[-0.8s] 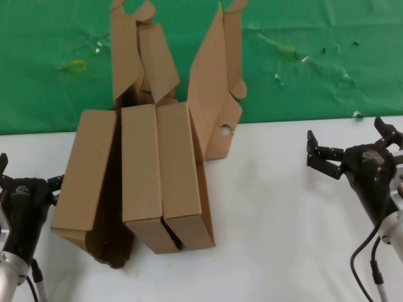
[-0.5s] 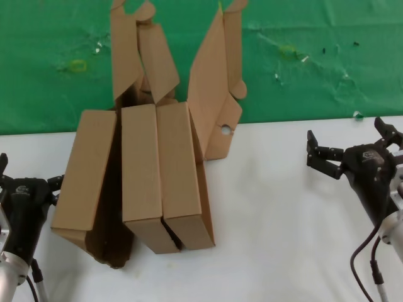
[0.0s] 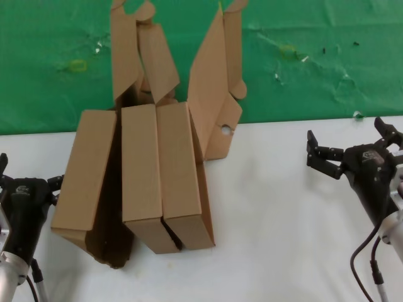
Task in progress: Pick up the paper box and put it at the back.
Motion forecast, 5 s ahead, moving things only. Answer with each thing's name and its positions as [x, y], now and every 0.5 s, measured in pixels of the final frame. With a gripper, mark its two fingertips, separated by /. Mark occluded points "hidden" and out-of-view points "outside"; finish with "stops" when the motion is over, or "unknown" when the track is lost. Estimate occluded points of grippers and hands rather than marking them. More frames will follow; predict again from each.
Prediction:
open brown cardboard box: [198, 135] [198, 135] [198, 135] [198, 135] [198, 135] [198, 135] [198, 135] [197, 134] [196, 133] [207, 131] [249, 116]
left gripper: [4, 154]/[74, 157] [6, 153]/[74, 156] [13, 149]/[72, 150] [27, 144]/[63, 145] [40, 142]/[52, 143] [43, 143]/[48, 143] stops
right gripper: [310, 131]/[377, 118] [312, 130]/[380, 116] [302, 119]/[370, 84] [287, 202]/[331, 138] [265, 276]/[287, 199] [239, 266]/[254, 193] [203, 255]/[212, 194] [197, 245]/[202, 211] [190, 235]/[192, 227] [205, 231]/[207, 225] [251, 206]/[253, 201]

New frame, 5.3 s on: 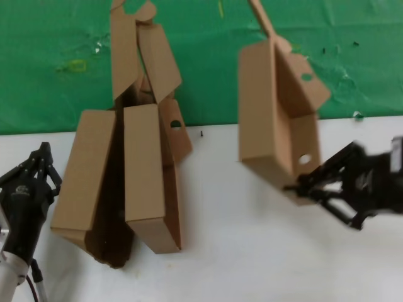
open brown cardboard box: [279, 106] [362, 63] [358, 46] [335, 52] [319, 57] [313, 50] stops
left gripper: [43, 143]/[48, 143] [43, 143]/[48, 143] [43, 142]/[48, 142] [44, 143]/[48, 143] [44, 143]/[48, 143] [43, 143]/[48, 143] [43, 143]/[48, 143] [43, 143]/[48, 143] [40, 143]/[52, 143] [35, 143]/[57, 143] [22, 146]/[66, 147]
right gripper: [283, 188]/[285, 184] [360, 138]/[362, 133] [356, 113]/[358, 109] [348, 111]/[348, 107] [328, 115]/[328, 110] [318, 106]/[318, 101] [313, 100]/[314, 91] [288, 64]/[288, 40] [268, 37]/[276, 18] [249, 13]/[267, 3] [245, 28]/[282, 0]

